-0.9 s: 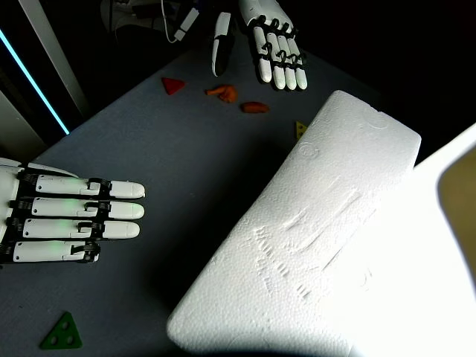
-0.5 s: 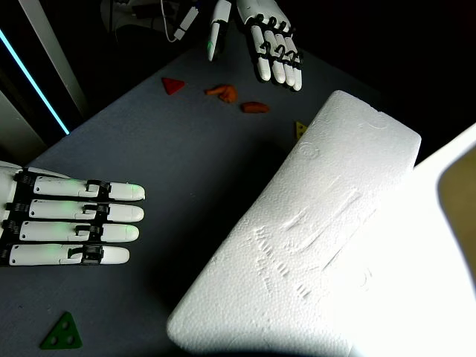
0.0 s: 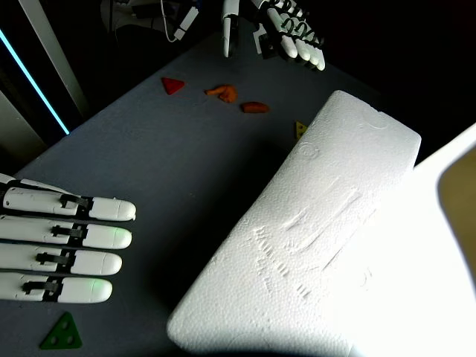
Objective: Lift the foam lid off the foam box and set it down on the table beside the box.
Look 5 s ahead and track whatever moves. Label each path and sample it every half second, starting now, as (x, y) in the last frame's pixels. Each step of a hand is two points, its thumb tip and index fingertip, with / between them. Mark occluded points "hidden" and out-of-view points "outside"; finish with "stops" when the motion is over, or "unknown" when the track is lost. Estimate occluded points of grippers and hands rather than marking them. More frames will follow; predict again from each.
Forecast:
white foam lid: (314, 231) (314, 231) (314, 231) (314, 231) (314, 231) (314, 231) (314, 231) (314, 231) (316, 228) (322, 220) (325, 200)
left hand: (80, 199)/(134, 211) (83, 233)/(128, 289) (107, 269)/(145, 347) (137, 290)/(159, 356) (156, 302)/(176, 356) (170, 295)/(192, 356) (179, 294)/(206, 356) (187, 298)/(217, 356) (189, 299)/(222, 356) (189, 289)/(228, 356) (176, 265)/(231, 351)
right hand: (227, 56)/(293, 57) (257, 57)/(344, 43) (278, 75)/(371, 63) (295, 86)/(391, 76) (303, 102)/(391, 96) (307, 108)/(391, 105) (308, 116)/(391, 114) (307, 123)/(384, 114) (309, 123)/(382, 111) (313, 114)/(386, 98) (315, 93)/(390, 73)

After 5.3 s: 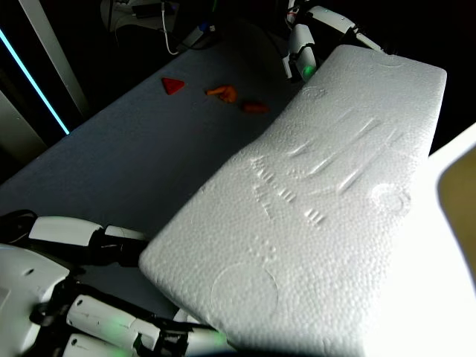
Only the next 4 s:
white foam lid: (318, 186) (284, 159) (247, 147) (216, 150) (193, 163) (184, 185) (184, 205) stops
left hand: (158, 248)/(229, 342) (109, 214)/(180, 297) (72, 192)/(138, 267) (60, 189)/(112, 252) (58, 199)/(101, 258) (55, 216)/(93, 281) (54, 225)/(91, 292) (67, 187)/(120, 225) (84, 170)/(144, 183)
right hand: (311, 79)/(387, 59) (292, 61)/(364, 35) (269, 49)/(342, 29) (248, 50)/(319, 35) (227, 58)/(294, 53) (221, 69)/(286, 75) (224, 75)/(290, 89) (222, 60)/(292, 68) (207, 57)/(277, 68)

